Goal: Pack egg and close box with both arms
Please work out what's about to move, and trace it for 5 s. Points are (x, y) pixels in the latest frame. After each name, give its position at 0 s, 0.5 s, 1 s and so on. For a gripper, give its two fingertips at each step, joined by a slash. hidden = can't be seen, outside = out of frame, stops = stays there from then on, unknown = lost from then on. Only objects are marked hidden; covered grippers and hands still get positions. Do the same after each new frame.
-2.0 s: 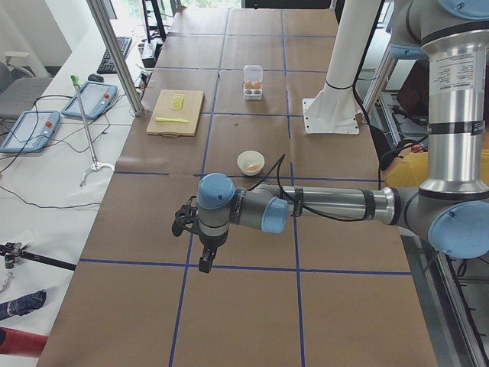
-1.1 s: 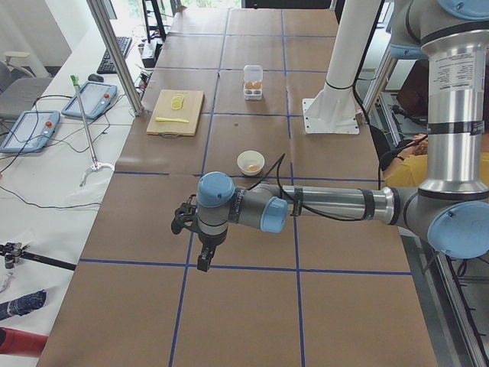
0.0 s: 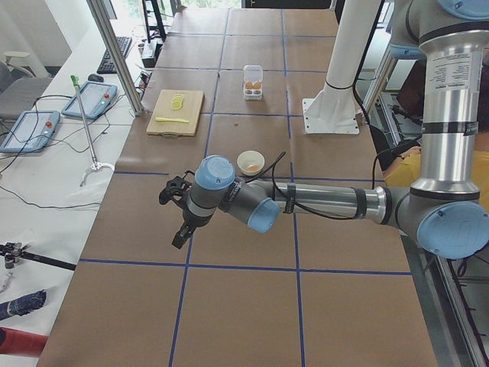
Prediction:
robot's left gripper: (179, 244)/(196, 222) (167, 214)/(188, 197) (192, 190)/(209, 172) (219, 159)/(227, 141) (238, 153)/(240, 140) (244, 153)/(243, 143) (247, 161)/(246, 152) (248, 168)/(247, 158) (249, 170)/(248, 160) (251, 170)/(251, 161) (253, 171)/(253, 162)

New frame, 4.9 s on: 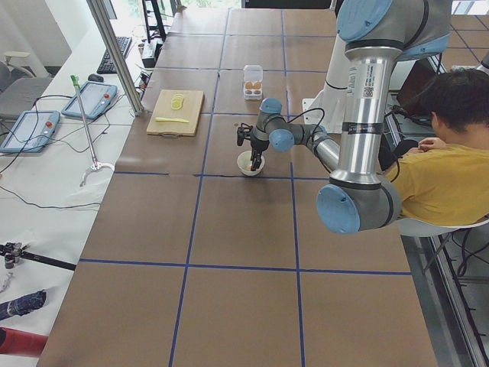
brown egg: (252, 167) (251, 167) (251, 166) (251, 165) (250, 160) (243, 146) (236, 132) (234, 111) (239, 97) (245, 84) (249, 84)
robot's left gripper: (252, 171)/(252, 161) (253, 172)/(253, 163) (254, 172)/(254, 163) (254, 171)/(254, 163) (254, 169)/(254, 162) (247, 163)/(249, 156) (236, 142)/(241, 135) (230, 108)/(238, 104) (233, 94)/(242, 93) (243, 83)/(251, 83) (250, 82)/(257, 82)

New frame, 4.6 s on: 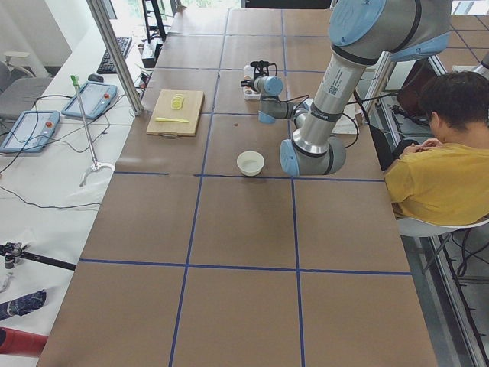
brown egg: (245, 82) (249, 85) (253, 88) (257, 90) hidden hidden hidden hidden hidden (257, 90) (257, 90)
robot's left gripper: (244, 83)/(252, 83) (250, 82)/(258, 82) (251, 83)/(259, 82) (250, 83)/(261, 82) (248, 83)/(259, 82) (237, 88)/(252, 84) (219, 99)/(235, 94) (187, 117)/(203, 109) (167, 170)/(181, 157) (176, 235)/(186, 214) (197, 270)/(204, 242)

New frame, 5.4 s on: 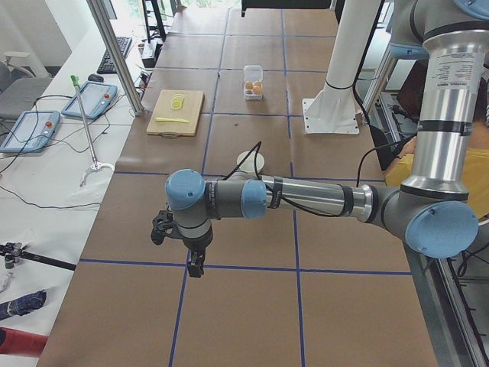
robot's left gripper: (200, 272)/(207, 244) (198, 271)/(205, 243) (196, 269)/(204, 241) stops
robot's right gripper: (243, 17)/(243, 13) (244, 41)/(244, 41) (247, 65)/(247, 64) (250, 73)/(250, 73) (244, 65)/(245, 65) (237, 46)/(237, 45) (240, 22)/(240, 19) (249, 9)/(249, 6) (250, 7)/(248, 1) stops

